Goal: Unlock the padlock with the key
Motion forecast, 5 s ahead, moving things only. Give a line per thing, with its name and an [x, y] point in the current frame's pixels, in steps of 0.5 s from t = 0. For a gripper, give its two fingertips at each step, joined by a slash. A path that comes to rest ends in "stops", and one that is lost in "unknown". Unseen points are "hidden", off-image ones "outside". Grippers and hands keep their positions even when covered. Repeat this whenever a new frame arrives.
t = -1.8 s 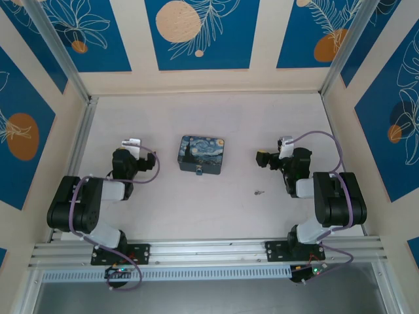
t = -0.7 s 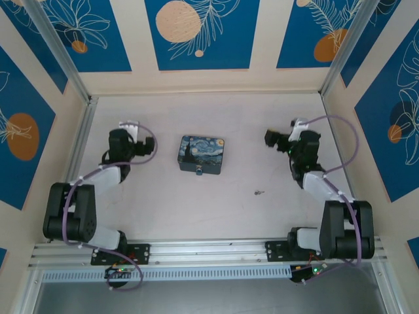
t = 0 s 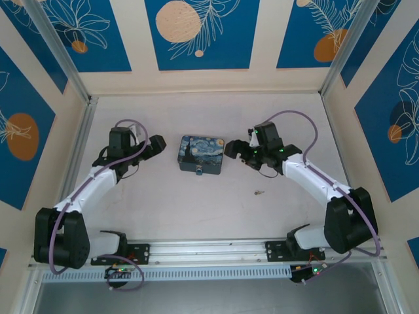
small silver key: [259, 192] [259, 192] [259, 192] [259, 192] [259, 192] [259, 192] [259, 192] [259, 192] [259, 193] [257, 192] [234, 176]
robot's left gripper: [146, 152]/[163, 143] [164, 156]/[181, 148] [168, 156]/[185, 148] [161, 157]/[179, 149] [166, 161]/[185, 153] [169, 160]/[189, 153] [169, 161]/[189, 154] [169, 161]/[189, 154] [170, 161]/[190, 153] [170, 161]/[190, 153] [175, 162]/[193, 152]
robot's right gripper: [227, 152]/[243, 159] [212, 144]/[228, 152] [207, 133]/[221, 142] [240, 154]/[257, 164] [255, 180]/[266, 187] [256, 185]/[264, 190] [255, 186]/[265, 193] [255, 188]/[264, 194] [256, 188]/[261, 192] [256, 190]/[257, 190] [234, 171]/[235, 171]

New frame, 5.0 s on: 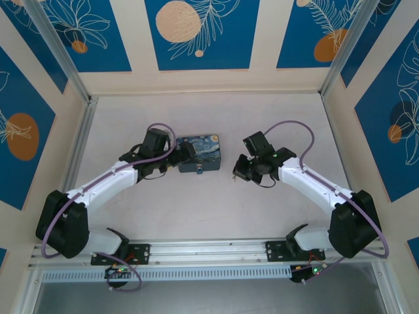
small silver key: [235, 177] [212, 159] [199, 150] [201, 153] [202, 153] [202, 153] [200, 150] [200, 152] [200, 154] [196, 150] [193, 144]
robot's left gripper: [175, 162]/[193, 152] [187, 162]/[196, 142] [202, 160]/[204, 138] [202, 153]/[202, 145] [200, 151]/[201, 146] [199, 155]/[201, 146] [201, 157]/[203, 146] [202, 153]/[202, 150] [201, 151]/[201, 151] [193, 142]/[193, 142] [193, 133]/[193, 133]
robot's right gripper: [236, 173]/[237, 174] [212, 149]/[212, 149] [197, 148]/[197, 148] [201, 153]/[202, 153] [206, 151]/[206, 152] [206, 151]/[206, 151] [202, 146]/[203, 146] [202, 147]/[202, 147] [204, 150]/[204, 150] [213, 148]/[222, 154] [203, 138]/[207, 142]

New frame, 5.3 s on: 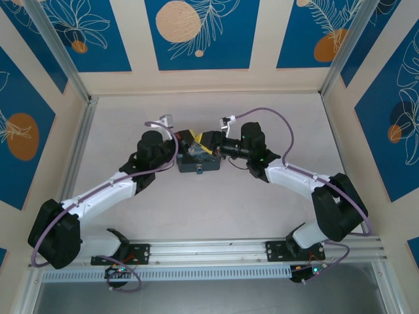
small silver key: [194, 142] [192, 141] [192, 140] [192, 141] [192, 144] [198, 154] [197, 161] [193, 160] [192, 160] [193, 160] [190, 152]
robot's left gripper: [193, 133]/[193, 132] [192, 131]/[192, 131] [191, 131]/[191, 131] [192, 132]/[192, 132] [189, 136]/[193, 132] [165, 135]/[179, 120] [182, 149]/[193, 136] [190, 157]/[197, 148] [192, 155]/[196, 151] [196, 155]/[196, 155] [191, 142]/[191, 142]
robot's right gripper: [196, 139]/[199, 143] [195, 139]/[197, 142] [193, 140]/[196, 143] [193, 141]/[194, 143] [193, 142]/[193, 143] [200, 150]/[201, 150] [200, 161]/[201, 160] [196, 160]/[196, 159] [195, 160]/[196, 160] [196, 160]/[197, 160] [213, 143]/[224, 144]

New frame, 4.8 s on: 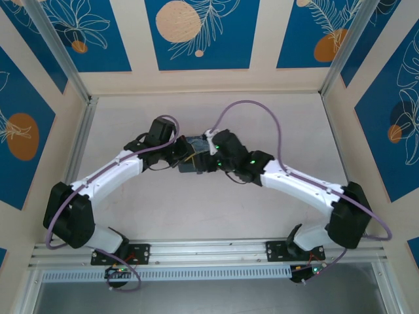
small silver key: [194, 159] [185, 141] [189, 134] [188, 133] [187, 131] [186, 131] [186, 131] [186, 132] [187, 133] [198, 142] [211, 149]
robot's left gripper: [194, 153]/[194, 153] [183, 133]/[183, 132] [184, 124]/[184, 124] [184, 121]/[184, 121] [184, 121]/[184, 121] [183, 120]/[183, 120] [183, 120]/[183, 120] [183, 121]/[183, 121] [183, 121]/[183, 121] [177, 133]/[186, 125] [169, 157]/[187, 151]
robot's right gripper: [197, 158]/[207, 154] [212, 135]/[218, 141] [199, 126]/[200, 131] [189, 123]/[190, 128] [187, 125]/[188, 128] [185, 128]/[186, 131] [186, 129]/[186, 131] [187, 129]/[187, 131] [188, 130]/[188, 130] [199, 139]/[199, 140] [218, 147]/[218, 148]

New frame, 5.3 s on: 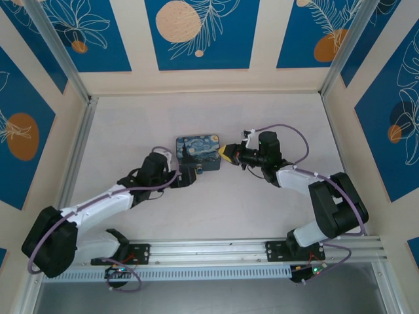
Starry Night tin box: [198, 153] [198, 153] [199, 151] [200, 148] [202, 147] [202, 147] [202, 147] [202, 147] [202, 147] [202, 146] [200, 143]
robot's left gripper: [175, 177]/[194, 174] [188, 178]/[206, 179] [194, 171]/[211, 174] [199, 165]/[215, 167] [202, 165]/[216, 164] [202, 165]/[217, 164] [204, 165]/[216, 162] [202, 166]/[212, 161] [202, 167]/[210, 164] [203, 166]/[208, 164] [206, 164]/[206, 164]

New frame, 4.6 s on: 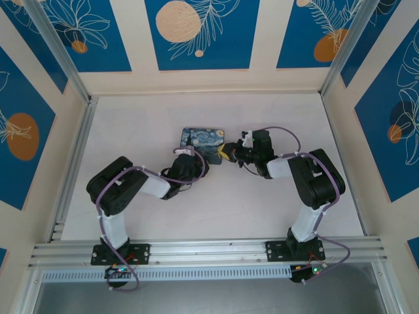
Starry Night tin box: [202, 146] [200, 143] [200, 142] [199, 142] [197, 142] [195, 142] [195, 141] [195, 140] [196, 138] stops
small silver key: [217, 152] [217, 152] [220, 138] [221, 127] [215, 136] [214, 130] [211, 128] [209, 131] stops
robot's left gripper: [203, 166]/[207, 164] [205, 165]/[206, 165] [201, 164]/[211, 161] [192, 163]/[210, 160] [186, 161]/[204, 158] [186, 158]/[205, 157] [188, 161]/[206, 162] [190, 158]/[208, 160] [196, 155]/[213, 156] [199, 154]/[214, 152] [199, 155]/[211, 151]
robot's right gripper: [219, 149]/[219, 150] [220, 149]/[220, 149] [223, 143]/[224, 143] [224, 120]/[224, 121] [219, 133]/[219, 134] [217, 132]/[217, 133] [212, 125]/[212, 125] [210, 130]/[210, 130] stops

